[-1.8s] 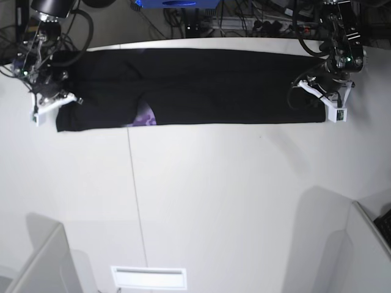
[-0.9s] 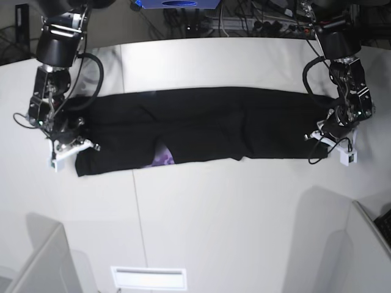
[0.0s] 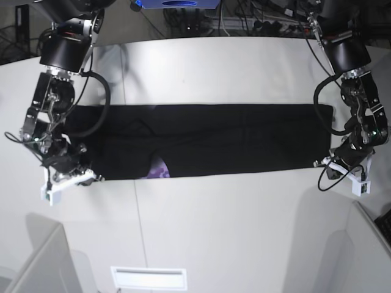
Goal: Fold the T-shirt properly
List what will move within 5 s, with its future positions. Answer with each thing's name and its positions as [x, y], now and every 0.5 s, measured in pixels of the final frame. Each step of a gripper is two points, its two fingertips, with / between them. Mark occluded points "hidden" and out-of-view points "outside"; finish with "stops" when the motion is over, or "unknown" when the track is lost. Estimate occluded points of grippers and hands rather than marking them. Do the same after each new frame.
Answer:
black T-shirt with sun print: [200, 140] [200, 140] [200, 140] [200, 140] [204, 140] [212, 139] [211, 138] [197, 139] [193, 139] [191, 139] [190, 139]
robot's left gripper: [329, 178]/[329, 178] [352, 138]/[338, 145] [338, 129]/[315, 137] [325, 134]/[313, 140] [325, 134]/[324, 134] [344, 136]/[342, 137] [318, 137]/[316, 137] [274, 133]/[272, 132] [258, 137]/[256, 136] [246, 140]/[244, 139] [228, 140]/[226, 139]
robot's right gripper: [87, 186]/[87, 186] [88, 172]/[88, 172] [93, 160]/[93, 160] [94, 156]/[94, 156] [94, 151]/[94, 151] [94, 148]/[94, 148] [89, 148]/[89, 148] [89, 148]/[89, 148] [90, 147]/[90, 147] [91, 143]/[91, 143] [91, 143]/[91, 143]

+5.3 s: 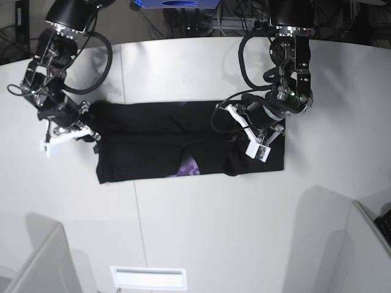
black T-shirt with sun print: [189, 139] [189, 139] [189, 139] [189, 139] [189, 139] [189, 139] [189, 139] [189, 139] [189, 139] [191, 140] [208, 141]
robot's left gripper: [227, 140]/[225, 139] [227, 140]/[225, 139] [231, 142]/[215, 137] [195, 139]/[180, 131] [307, 142]/[307, 142] [352, 119]/[351, 119] [344, 120]/[343, 120] [325, 121]/[325, 121] [297, 133]/[297, 133] [278, 141]/[278, 141] [275, 142]/[275, 142]
robot's right gripper: [91, 143]/[91, 143] [91, 143]/[91, 143] [91, 143]/[91, 143] [91, 142]/[91, 142] [106, 160]/[92, 150] [104, 158]/[88, 144] [119, 154]/[99, 144] [116, 150]/[102, 143] [110, 145]/[109, 144] [125, 157]/[123, 157] [173, 162]/[171, 163]

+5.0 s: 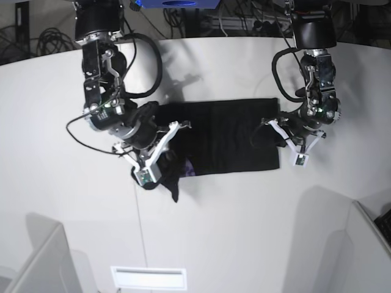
black T-shirt with sun print: [209, 141] [225, 141] [234, 139] [238, 139] [239, 138] [239, 137] [240, 137] [240, 136] [241, 137] [243, 137] [244, 137]
robot's left gripper: [275, 141]/[275, 141] [283, 138]/[283, 138] [284, 136]/[284, 136] [284, 132]/[284, 132] [287, 127]/[287, 127] [351, 110]/[351, 110] [368, 101]/[368, 101] [368, 101]/[368, 101] [361, 101]/[361, 101] [363, 101]/[362, 101] [357, 107]/[357, 107]
robot's right gripper: [178, 161]/[176, 161] [223, 165]/[221, 165] [244, 159]/[242, 159] [270, 153]/[268, 154] [271, 149]/[269, 150] [273, 144]/[265, 147] [291, 141]/[273, 149] [242, 171]/[242, 171] [232, 166]/[232, 166] [268, 155]/[268, 155] [263, 168]/[263, 168]

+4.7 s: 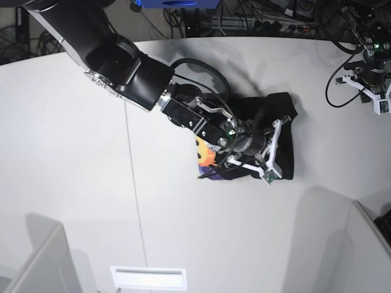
black T-shirt with sun print: [244, 137] [244, 137] [244, 136] [244, 136] [244, 136] [244, 136] [244, 136] [244, 133] [244, 129] [240, 124] [233, 124]
robot's left gripper: [363, 102]/[363, 102] [344, 111]/[344, 111] [322, 123]/[322, 123] [327, 127]/[301, 132] [304, 141]/[282, 148] [287, 144]/[267, 151] [273, 145]/[258, 149] [264, 140]/[260, 141] [265, 137]/[261, 137] [256, 138]/[252, 137] [245, 143]/[242, 140]
robot's right gripper: [280, 156]/[279, 156] [220, 172]/[220, 172] [127, 169]/[127, 169] [114, 150]/[114, 150] [113, 146]/[113, 146] [113, 145]/[113, 145] [112, 147]/[112, 147] [113, 147]/[113, 147] [104, 144]/[104, 144] [69, 129]/[69, 129] [63, 113]/[63, 113]

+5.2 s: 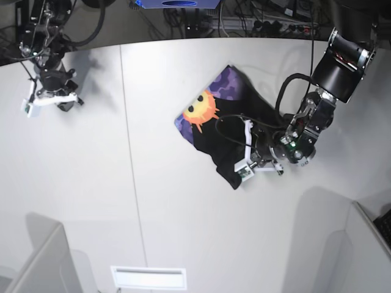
black T-shirt with sun print: [230, 125] [202, 125] [188, 120] [182, 120] [183, 124] [184, 128] stops
robot's left gripper: [240, 147]/[237, 143] [201, 148]/[199, 143] [178, 144]/[178, 139] [173, 142]/[173, 137] [173, 150]/[173, 141] [172, 183]/[173, 154] [175, 215]/[169, 192] [255, 166]/[255, 166] [286, 91]/[286, 91] [284, 19]/[284, 19] outside
robot's right gripper: [65, 112]/[65, 112] [66, 109]/[66, 109] [68, 105]/[68, 105] [70, 98]/[70, 98] [70, 99]/[70, 99] [71, 100]/[71, 100] [72, 104]/[72, 104] [79, 117]/[79, 117] [88, 82]/[88, 82] [96, 15]/[96, 15] outside

